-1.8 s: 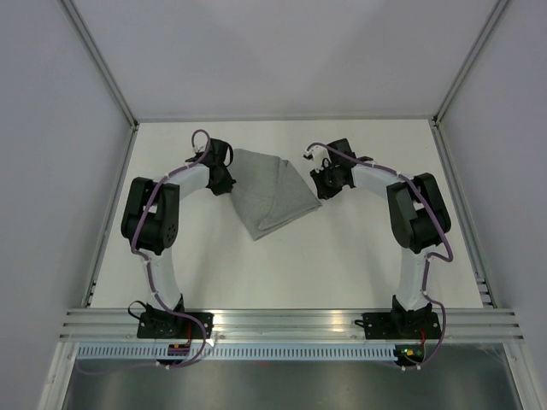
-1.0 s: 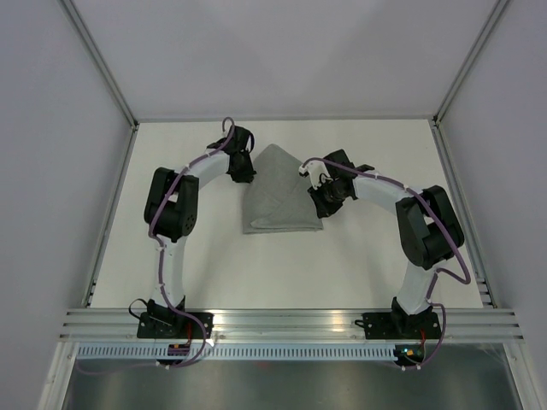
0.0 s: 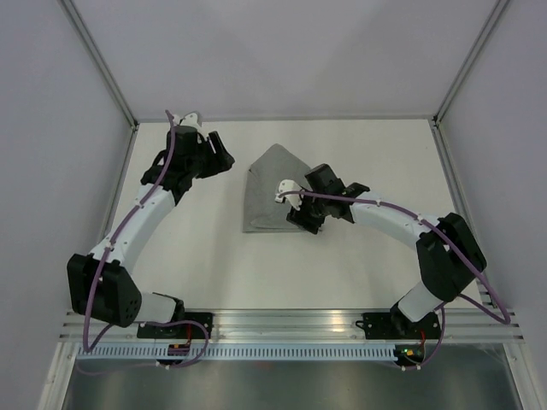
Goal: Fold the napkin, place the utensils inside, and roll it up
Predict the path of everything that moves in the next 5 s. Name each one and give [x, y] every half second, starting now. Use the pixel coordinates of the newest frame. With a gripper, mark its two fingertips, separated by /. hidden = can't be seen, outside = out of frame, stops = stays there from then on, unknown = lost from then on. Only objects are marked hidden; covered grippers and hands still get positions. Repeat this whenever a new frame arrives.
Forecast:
gray cloth napkin: [281, 193] [281, 193] [281, 193] [281, 193] [282, 193] [285, 191] [295, 190] [302, 189] [307, 190] stops
robot's left gripper: [216, 164]/[232, 159] [212, 168]/[229, 164] [215, 178]/[232, 175] [220, 178]/[237, 179] [233, 174]/[250, 181] [247, 171]/[262, 186] [276, 185]/[289, 201] [287, 209]/[298, 227] [296, 210]/[305, 231] [298, 211]/[305, 231] [304, 215]/[308, 227]
robot's right gripper: [300, 227]/[304, 210] [286, 236]/[287, 218] [285, 231]/[286, 218] [285, 229]/[284, 222] [285, 226]/[285, 224] [290, 224]/[290, 223] [299, 223]/[300, 221] [306, 222]/[306, 222] [311, 224]/[311, 224] stops

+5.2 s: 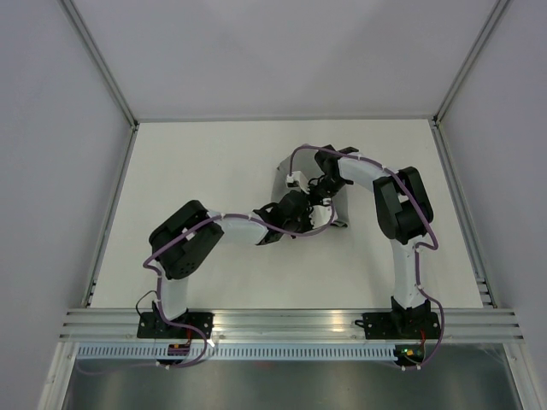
gray cloth napkin: [309, 190] [307, 193] [307, 193] [307, 192] [300, 195] [293, 204] stops
robot's left gripper: [306, 220]/[308, 224] [310, 224]/[311, 227] [312, 225]/[312, 227] [311, 224]/[311, 225] [306, 226]/[306, 227] [305, 236]/[305, 237] [304, 240]/[305, 240] [304, 241]/[304, 241] [302, 239]/[304, 239] [289, 218]/[294, 220] [262, 178]/[272, 182]
robot's right gripper: [312, 224]/[312, 224] [314, 227]/[315, 222] [323, 225]/[326, 218] [336, 222]/[341, 213] [336, 214]/[343, 203] [322, 237]/[323, 221] [314, 239]/[313, 222] [309, 240]/[307, 228] stops

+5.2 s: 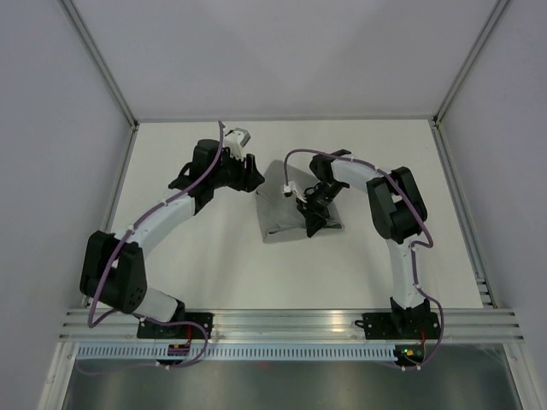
gray cloth napkin: [293, 204] [299, 203] [306, 206] [308, 207] [310, 208] [311, 208] [309, 210] [307, 212] [305, 216] [301, 221] [296, 221]
teal-handled utensil: [303, 228] hidden hidden hidden [315, 234] [316, 232] [317, 230] [318, 229] hidden hidden hidden
robot's left gripper: [252, 174]/[264, 179] [277, 204]/[290, 216] [295, 229]/[302, 245] [304, 231]/[310, 247] [308, 232]/[312, 243] [314, 240]/[315, 243] [316, 239]/[316, 242] [315, 238]/[316, 240] [313, 242]/[314, 243] [309, 249]/[310, 250] [305, 248]/[307, 250]
robot's right gripper: [308, 235]/[308, 232] [309, 237]/[309, 235] [312, 241]/[313, 240] [313, 242]/[314, 241] [314, 243]/[315, 242] [317, 242]/[317, 241] [320, 234]/[322, 231] [341, 208]/[344, 202] [333, 237]/[336, 221] [320, 248]/[320, 234] [315, 247]/[315, 242]

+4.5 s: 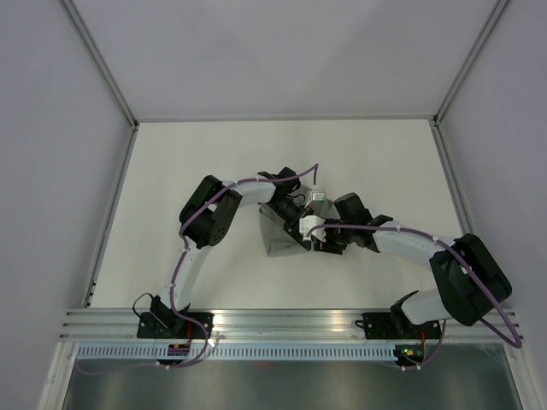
robot's left gripper: [309, 249]/[310, 250] [306, 249]/[308, 250] [285, 213]/[292, 218] [262, 189]/[272, 195] [289, 214]/[299, 226] [303, 230]/[309, 245] [306, 233]/[311, 248] [309, 238]/[312, 247] [312, 240]/[314, 246] [315, 243]/[316, 247] [316, 243]/[317, 246]
robot's right gripper: [321, 248]/[320, 233] [316, 248]/[315, 242] [313, 242]/[313, 241] [312, 241]/[312, 240] [312, 243]/[312, 243] [313, 247]/[313, 247] [314, 248]/[314, 247] [315, 248]/[315, 247] [317, 247]/[317, 247] [319, 245]/[322, 244] [322, 221]/[326, 218]

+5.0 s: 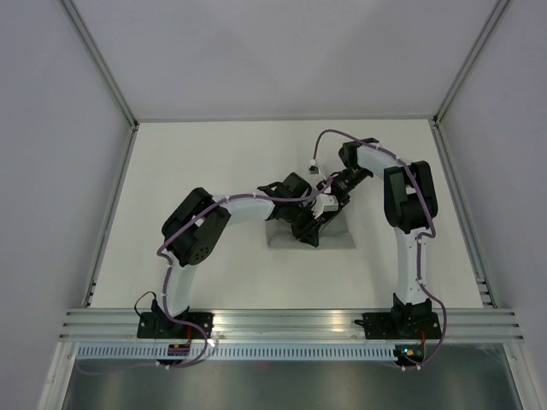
gray cloth napkin: [307, 220] [305, 221] [304, 222] [303, 224] [302, 226] [299, 226] [296, 225] [298, 224] [305, 225] [310, 224] [310, 224]
robot's left gripper: [316, 243]/[317, 246] [315, 243]/[316, 245] [313, 247]/[313, 248] [311, 251]/[311, 252] [311, 251]/[311, 252] [308, 250]/[309, 252] [295, 222]/[300, 226] [278, 178]/[285, 183] [290, 193]/[298, 204] [294, 222]/[302, 235] [306, 236]/[311, 251]
robot's right gripper: [323, 221]/[326, 218] [334, 215]/[338, 206] [325, 244]/[327, 229] [318, 255]/[319, 239] [313, 260]/[313, 245] [312, 254]/[311, 249] [309, 253]/[308, 248] [310, 250]/[310, 246] [317, 251]/[317, 249] stops

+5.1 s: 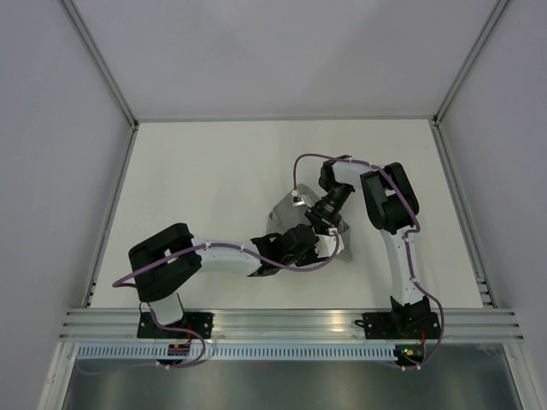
robot's left gripper: [308, 235]/[313, 250] [314, 240]/[317, 253] [316, 244]/[318, 251] [317, 242]/[320, 248] [317, 241]/[318, 245] [316, 243]/[317, 245] [315, 245]/[316, 247] [305, 233]/[310, 238] [277, 187]/[287, 193] [276, 196]/[288, 206] [302, 233]/[310, 252]
robot's right gripper: [319, 249]/[320, 249] [320, 250]/[320, 249] [321, 249]/[322, 248] [326, 233]/[328, 231] [338, 216]/[342, 208] [330, 251]/[332, 234] [324, 251]/[325, 239] [321, 244]/[321, 241] [322, 242]/[322, 240] [324, 241]/[324, 240] [328, 245]/[328, 244]

